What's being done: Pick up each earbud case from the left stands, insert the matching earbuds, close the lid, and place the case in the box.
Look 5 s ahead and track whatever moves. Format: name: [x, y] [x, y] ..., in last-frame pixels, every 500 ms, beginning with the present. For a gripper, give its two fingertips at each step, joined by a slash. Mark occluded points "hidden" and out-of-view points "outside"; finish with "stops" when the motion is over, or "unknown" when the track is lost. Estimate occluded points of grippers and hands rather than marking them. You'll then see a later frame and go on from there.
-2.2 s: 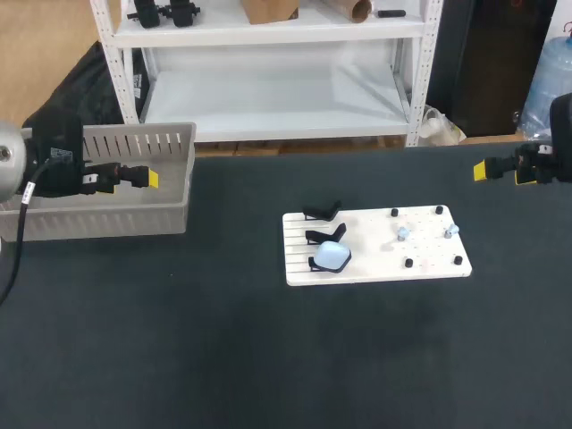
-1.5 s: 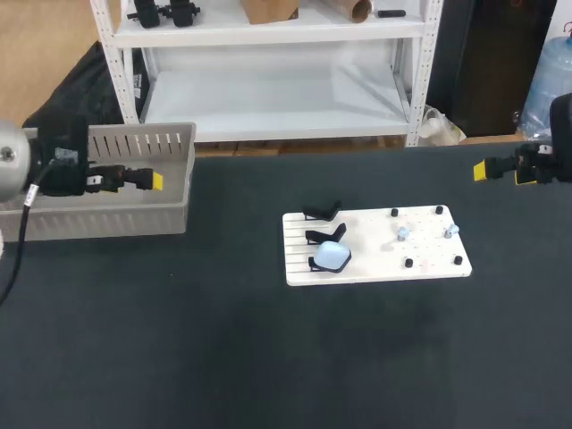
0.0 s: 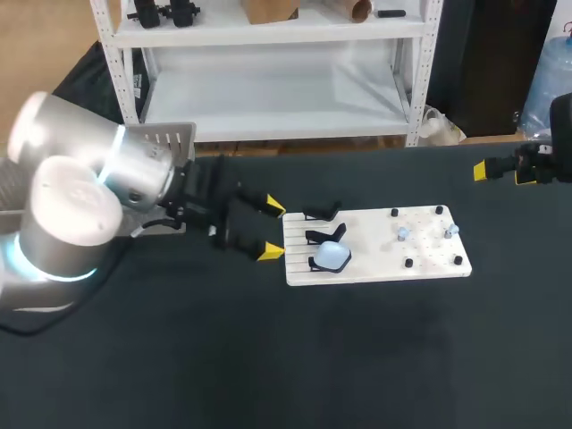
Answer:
light blue earbud case: [332, 256] [332, 256] [332, 256] [332, 256] [332, 256] [332, 256] [332, 256] [332, 256] [332, 255] [332, 252] [327, 241]
robot's left gripper: [281, 214]/[280, 251] [302, 227]/[302, 251] [303, 243]/[305, 264] [314, 238]/[316, 262] [321, 245]/[322, 264] [323, 244]/[325, 264] [326, 246]/[327, 268] [328, 247]/[330, 267] [329, 245]/[331, 266] [329, 250]/[330, 260] [325, 240]/[325, 251]

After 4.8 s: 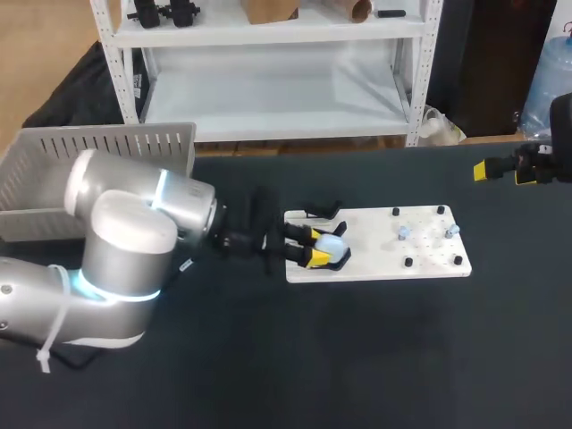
light blue earbud case: [331, 248] [322, 231] [320, 230] [332, 230] [340, 226] [335, 225] stops
robot's left gripper: [328, 247]/[329, 257] [321, 231]/[321, 242] [318, 228]/[318, 239] [325, 236]/[326, 246] [341, 222]/[341, 233] [335, 224]/[335, 235] stops
robot's right gripper: [478, 175]/[517, 179] [478, 175]/[517, 179] [478, 175]/[517, 179] [460, 178]/[497, 182] [431, 230]/[464, 219] [386, 235]/[422, 223] [351, 243]/[390, 231] [339, 240]/[379, 229] [335, 239]/[375, 229] [335, 235]/[376, 226] [336, 219]/[377, 211]

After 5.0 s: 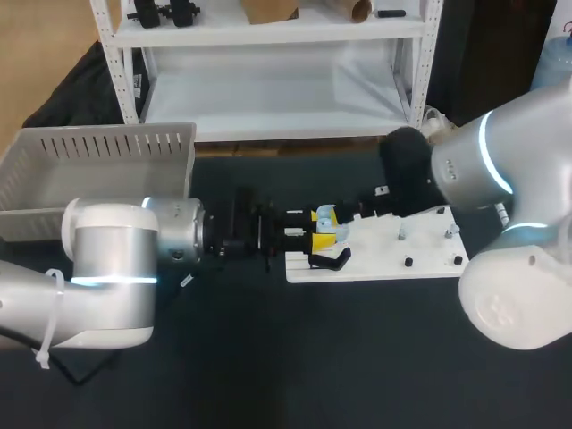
light blue earbud: [452, 231] [452, 231] [452, 231] hidden hidden hidden hidden [453, 229] [451, 219] [424, 213] [378, 211]
robot's right gripper: [336, 219]/[377, 211] [377, 201]/[417, 184] [442, 219]/[478, 201] [447, 234]/[473, 214] [445, 236]/[480, 212] [450, 233]/[474, 219] [452, 236]/[471, 225] [456, 234]/[464, 230] [457, 226]/[464, 222] [423, 224]/[431, 220] [375, 219]/[385, 215]

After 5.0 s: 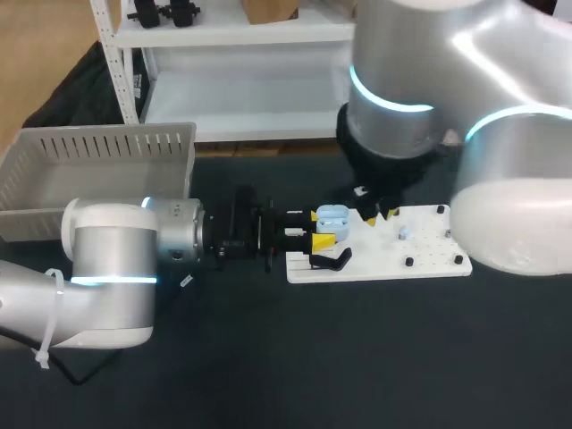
light blue earbud: [378, 211] [360, 208] [352, 205] [352, 212] [348, 217] hidden hidden [335, 218] [336, 219] stops
robot's right gripper: [375, 219]/[385, 215] [364, 221]/[373, 217] [350, 212]/[360, 212] [354, 215]/[364, 217] [350, 212]/[358, 216] [344, 218]/[352, 223] [344, 221]/[351, 225] stops

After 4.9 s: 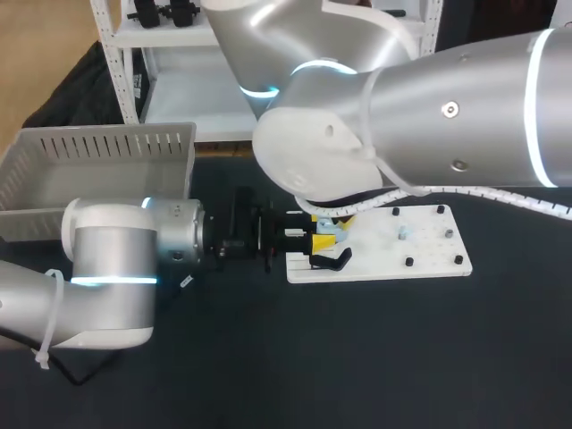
robot's right gripper: [341, 224]/[348, 228] [335, 220]/[350, 230] [326, 219]/[344, 230] [333, 231]/[350, 242] [333, 226]/[353, 239] [348, 205]/[373, 218] [400, 211]/[428, 218] [400, 229]/[425, 234] [396, 228]/[420, 234] stops

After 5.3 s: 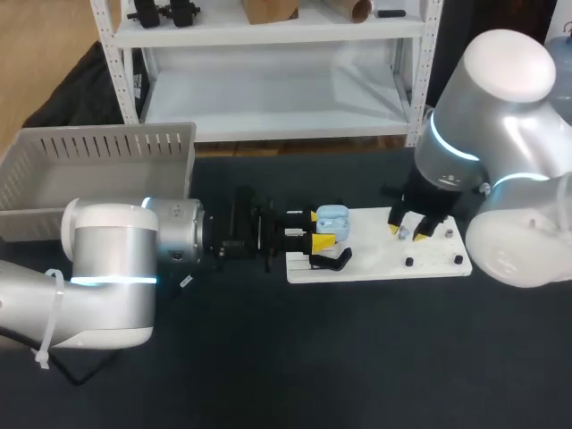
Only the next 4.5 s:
light blue earbud: [403, 232] [405, 232] [407, 227] [401, 216] [381, 203] [360, 193] [341, 195] [326, 204] [324, 212] [324, 215]
robot's right gripper: [398, 232]/[415, 237] [402, 233]/[412, 236] [403, 229]/[411, 232] [406, 217]/[415, 220] [372, 198]/[383, 200] [361, 197]/[372, 198] [337, 195]/[347, 194] [320, 206]/[330, 205] [320, 214]/[330, 213] [319, 217]/[329, 216]

